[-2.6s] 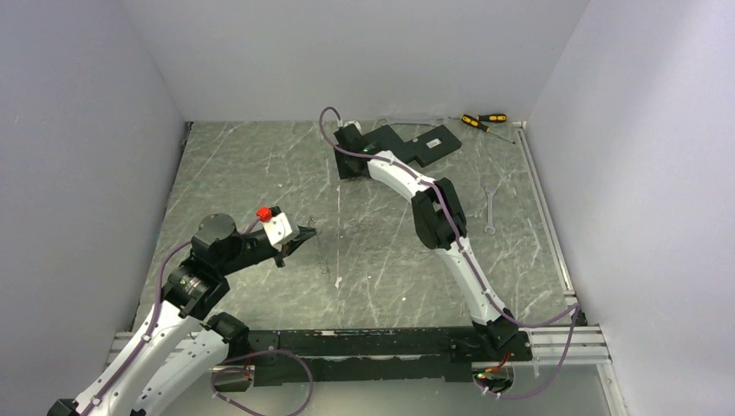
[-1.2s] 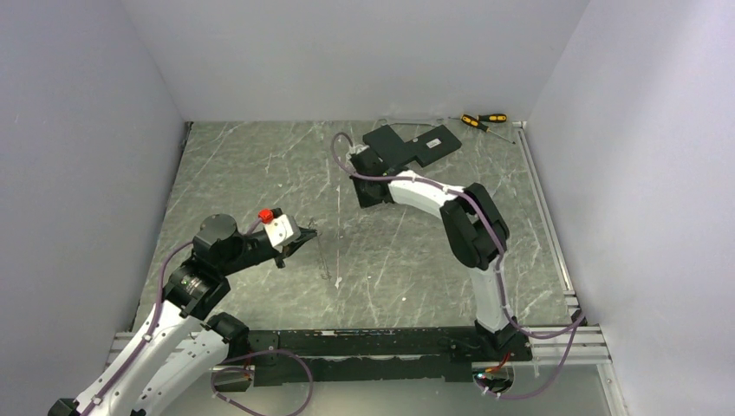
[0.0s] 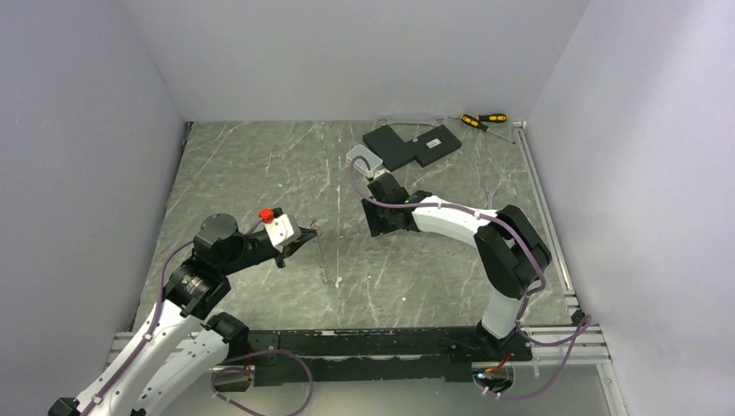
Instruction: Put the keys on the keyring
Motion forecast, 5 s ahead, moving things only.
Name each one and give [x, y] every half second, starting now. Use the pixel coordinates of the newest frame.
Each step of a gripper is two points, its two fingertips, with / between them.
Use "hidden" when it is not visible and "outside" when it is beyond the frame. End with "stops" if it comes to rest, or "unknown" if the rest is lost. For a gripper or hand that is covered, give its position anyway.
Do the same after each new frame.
small silver key: [374, 236] [374, 236] [374, 236] [374, 236] [374, 236] [374, 236] [374, 236] hidden hidden [351, 239] [349, 243]
robot's right gripper: [373, 230]/[389, 225] [374, 233]/[390, 230] [371, 231]/[381, 231] [377, 232]/[377, 232] [377, 225]/[377, 225] [372, 228]/[388, 226] [376, 236]/[390, 234] [377, 236]/[379, 235] [380, 235]/[380, 235] [369, 237]/[370, 236] [351, 253]/[351, 252]

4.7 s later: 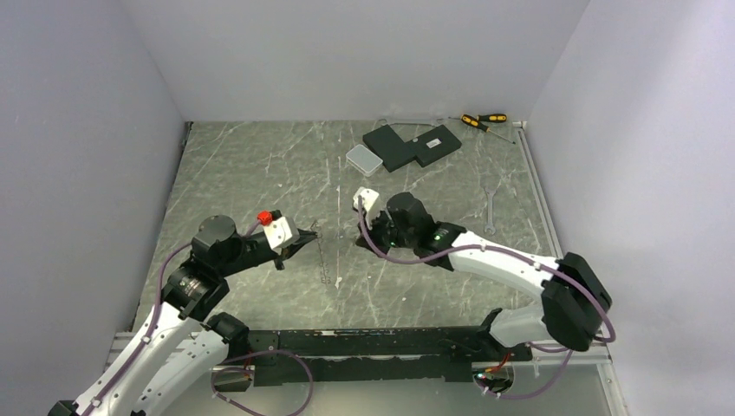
small silver key: [351, 239] [347, 246] [342, 253] [338, 260] [332, 260] [328, 258] [326, 257] [327, 258] [326, 254] [325, 249] [325, 247]
robot's right gripper: [357, 241]/[358, 241] [349, 252]/[349, 252] [347, 254]/[347, 254] [342, 259]/[342, 259] [335, 259]/[335, 259] [323, 253]/[323, 252] [328, 256]/[328, 256] [329, 258]/[329, 258] [329, 254]/[329, 253] [328, 247]/[329, 247] [329, 247]/[329, 246]

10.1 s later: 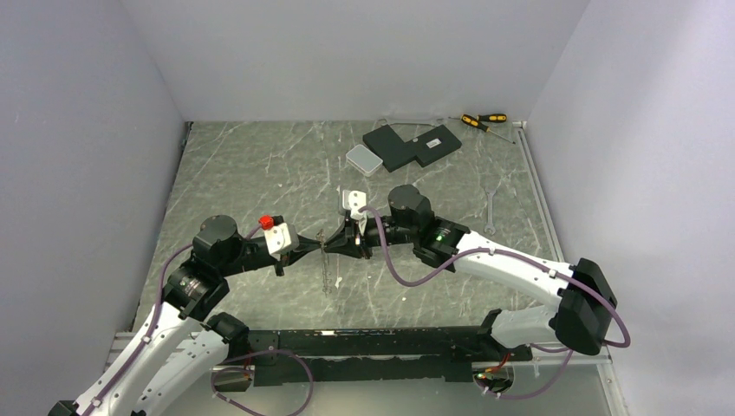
large wire keyring: [324, 263] [324, 263] [333, 268] [340, 267] [343, 269] [347, 271] [349, 273] [347, 270] stops
small silver key: [323, 246] [323, 246] [333, 247] [341, 246] hidden hidden [349, 251] [347, 250] hidden hidden hidden
robot's left gripper: [321, 244]/[321, 244] [321, 244]/[321, 244] [322, 239]/[326, 252] [335, 243]/[336, 250] [343, 251]/[343, 255] [349, 250]/[349, 257] [346, 241]/[347, 258] [343, 247]/[344, 258] [346, 247]/[346, 252] stops
robot's right gripper: [325, 248]/[325, 244] [324, 246]/[324, 246] [336, 249]/[336, 248] [345, 249]/[345, 248] [349, 253]/[349, 253] [351, 256]/[351, 255] [352, 254]/[352, 254] [350, 251]/[350, 250] [349, 252]/[349, 252] [349, 252]/[349, 251] [348, 253]/[349, 242]

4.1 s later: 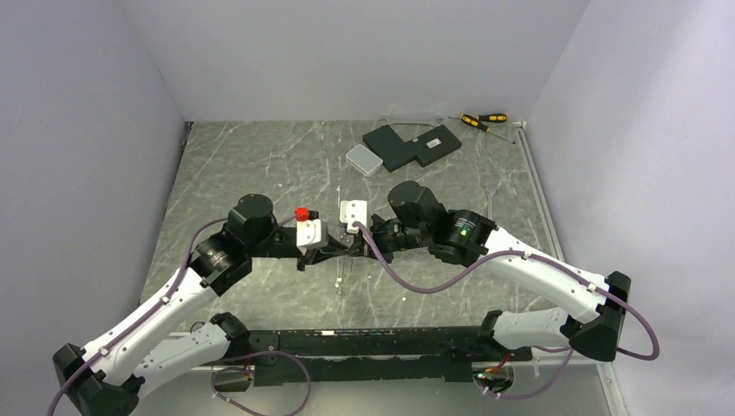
small silver key: hidden hidden [342, 248] [340, 247] [339, 245] [334, 239] stops
robot's left gripper: [347, 249]/[347, 251] [347, 251]/[347, 251] [342, 250]/[342, 250] [340, 250]/[340, 250] [338, 248]/[338, 248] [335, 244]/[335, 244] stops
robot's right gripper: [349, 252]/[349, 252] [349, 255]/[349, 249] [347, 252]/[348, 242] [344, 251]/[345, 249] [343, 250]/[343, 249] [343, 253]/[344, 244] [344, 250]/[345, 235] [336, 249]/[337, 240] [334, 248]/[335, 240] stops

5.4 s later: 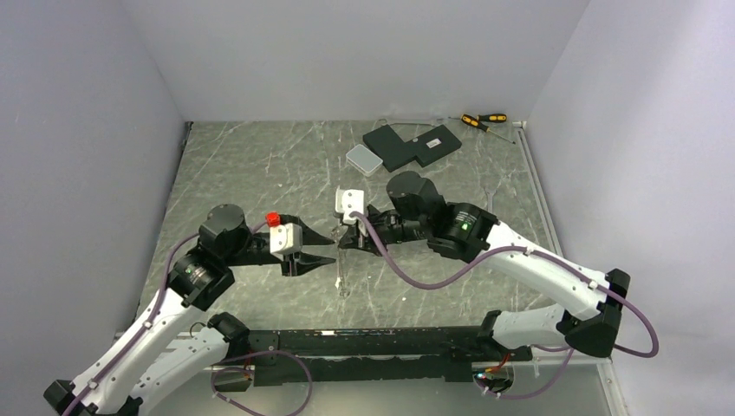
robot's left gripper: [334, 243]/[335, 259] [338, 250]/[338, 256] [341, 250]/[341, 255] [344, 251]/[343, 253] [345, 255]/[345, 255] [336, 243]/[336, 243] [336, 244]/[336, 244] [336, 245]/[336, 245] [335, 245]/[335, 245] [332, 243]/[332, 243] [329, 240]/[329, 240]
robot's right gripper: [340, 244]/[340, 243] [347, 254]/[347, 254] [348, 254]/[348, 254] [348, 254]/[348, 254] [349, 256]/[349, 255] [355, 255]/[356, 238] [347, 251]/[347, 239] [344, 249]/[344, 243] [343, 245]/[343, 245] [340, 243]/[340, 243] [338, 241]/[338, 241]

